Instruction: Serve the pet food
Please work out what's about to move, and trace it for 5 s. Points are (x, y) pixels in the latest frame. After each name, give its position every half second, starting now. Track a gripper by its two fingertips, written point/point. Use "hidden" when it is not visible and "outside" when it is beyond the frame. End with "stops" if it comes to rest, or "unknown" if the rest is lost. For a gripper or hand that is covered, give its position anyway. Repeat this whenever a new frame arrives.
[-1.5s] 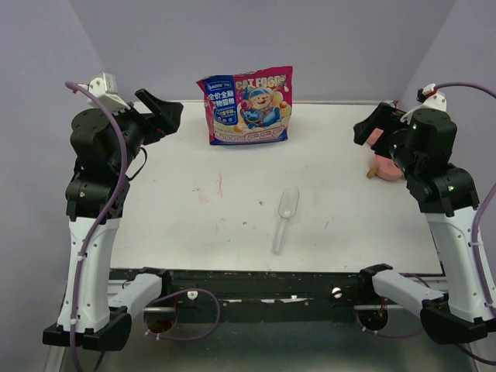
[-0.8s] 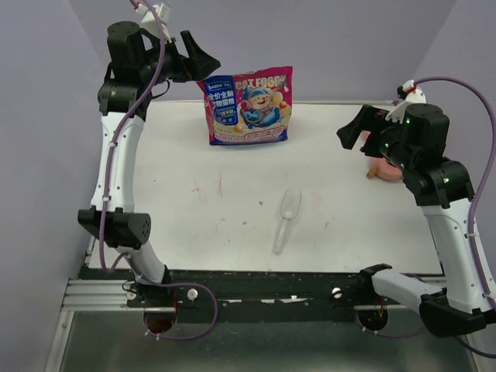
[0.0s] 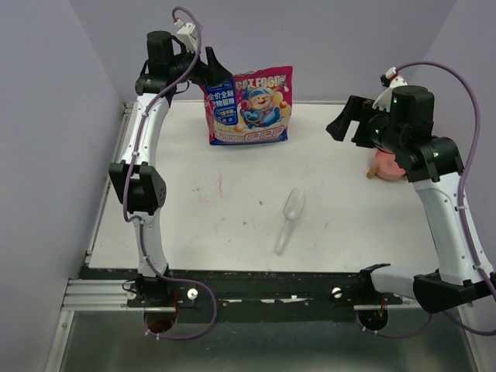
colorful cat food bag: (248, 107) (248, 107) (248, 107) (249, 108) (249, 113) (246, 131) (239, 153) (238, 153) (235, 156) (232, 160) (231, 161)
robot's left gripper: (212, 70)/(228, 74) (210, 76)/(224, 82) (211, 79)/(222, 84) (218, 83)/(219, 84) (219, 92)/(219, 92) (218, 127)/(218, 127) (214, 167)/(214, 167) (217, 166)/(217, 166) (226, 167)/(226, 167) (226, 166)/(226, 166) (226, 167)/(241, 164)
robot's right gripper: (329, 127)/(356, 132) (325, 128)/(352, 133) (324, 128)/(351, 134) (324, 129)/(351, 135) (323, 131)/(350, 138) (298, 140)/(322, 151) (256, 144)/(280, 155) (265, 153)/(286, 165) (253, 147)/(272, 160) (247, 144)/(258, 153) (250, 146)/(250, 146)

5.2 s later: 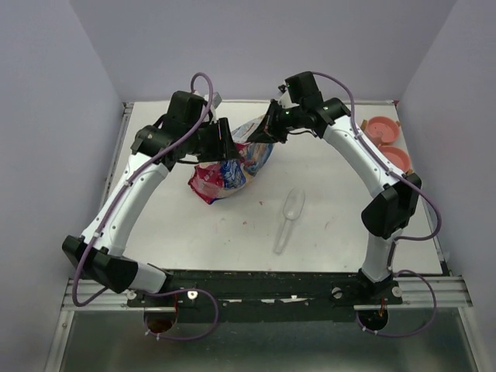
robot's left gripper: (228, 158)/(240, 157) (227, 154)/(241, 157) (233, 118)/(247, 120) (239, 144)/(251, 146) (247, 148)/(254, 148) (238, 122)/(245, 123) (231, 143)/(238, 144) (233, 147)/(245, 149) (244, 151)/(244, 151) (238, 145)/(238, 145) (234, 142)/(234, 142)
robot's right gripper: (248, 142)/(248, 142) (246, 136)/(246, 136) (246, 137)/(246, 137) (246, 137)/(246, 137) (246, 137)/(246, 137) (246, 137)/(246, 137) (246, 138)/(246, 138) (246, 138)/(246, 138) (242, 138)/(242, 138) (243, 130)/(252, 135) (250, 127)/(253, 130)

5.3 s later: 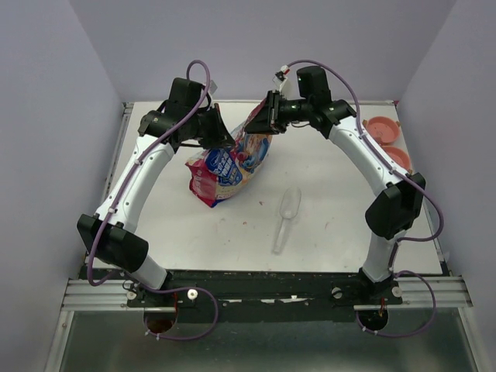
robot's left gripper: (235, 143)/(235, 143) (235, 143)/(235, 143) (235, 143)/(235, 143) (235, 143)/(235, 143) (235, 143)/(235, 143) (235, 143)/(235, 143) (235, 143)/(235, 143) (236, 143)/(236, 143) (234, 130)/(235, 130) (233, 136)/(234, 136) (237, 138)/(237, 138)
robot's right gripper: (245, 130)/(247, 132) (243, 135)/(245, 137) (243, 137)/(246, 139) (243, 136)/(246, 137) (241, 134)/(242, 135) (241, 137)/(244, 139) (242, 137)/(242, 137) (239, 136)/(239, 136) stops

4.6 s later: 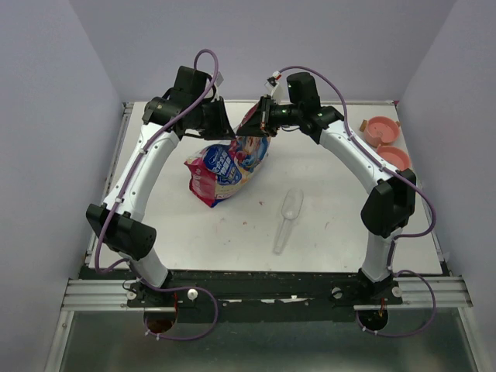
robot's left gripper: (234, 137)/(235, 136) (236, 138)/(236, 138) (235, 138)/(235, 138) (234, 137)/(234, 137) (234, 137)/(234, 137) (224, 120)/(225, 120) (236, 131)/(249, 132) (235, 134)/(240, 134) (236, 137)/(241, 138) (236, 136)/(236, 136) (235, 135)/(235, 135)
robot's right gripper: (237, 134)/(237, 134) (237, 135)/(238, 135) (236, 135)/(240, 138) (238, 137)/(241, 140) (238, 136)/(238, 136) (247, 141)/(247, 141) (246, 139)/(246, 139) (246, 139)/(246, 139) (246, 137)/(246, 137) (242, 133)/(246, 136) (236, 136)/(239, 137)

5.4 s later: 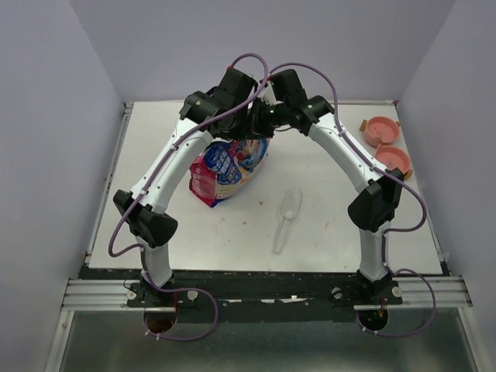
colorful cat food bag: (229, 159) (228, 159) (220, 163) (204, 172) (202, 175) (202, 175) (201, 175) (192, 174) (192, 177) (198, 179) (200, 181)
robot's left gripper: (235, 134)/(235, 134) (229, 133)/(236, 134) (214, 120)/(214, 120) (179, 133)/(179, 133) (173, 143)/(194, 143) (178, 151)/(200, 148) (184, 147)/(184, 147) (162, 135)/(162, 135) (195, 148)/(195, 148) (201, 151)/(201, 151) (207, 160)/(207, 160)
robot's right gripper: (236, 139)/(236, 139) (238, 140)/(238, 140) (246, 146)/(246, 146) (236, 154)/(236, 154) (236, 156)/(236, 156) (236, 156)/(236, 156) (235, 156)/(235, 156) (213, 144)/(213, 144) (247, 166)/(259, 167) (278, 216)/(302, 220) (274, 227)/(292, 233)

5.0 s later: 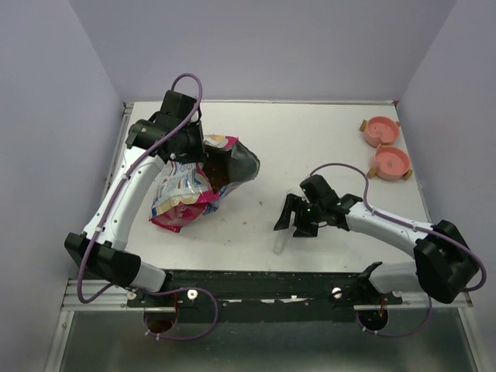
clear plastic scoop: (288, 216) (285, 213) (292, 202) (291, 200) (286, 200) (285, 200) (284, 199) (283, 200) (280, 200) (272, 193) (263, 186)
robot's left gripper: (206, 159)/(206, 159) (210, 163)/(210, 163) (203, 160)/(203, 160) (192, 160)/(192, 160) (188, 158)/(188, 158) (188, 158)/(188, 158) (188, 158)/(188, 158) (187, 158)/(187, 158) (187, 160)/(187, 160) (184, 158)/(184, 158) (192, 155)/(192, 155)
robot's right gripper: (275, 228)/(293, 234) (278, 226)/(282, 227) (293, 211)/(300, 210) (287, 213)/(298, 212) (278, 218)/(299, 217) (273, 218)/(291, 216) (275, 217)/(293, 216) (273, 215)/(285, 215) (272, 222)/(277, 222) (272, 200)/(279, 200) (272, 204)/(278, 202)

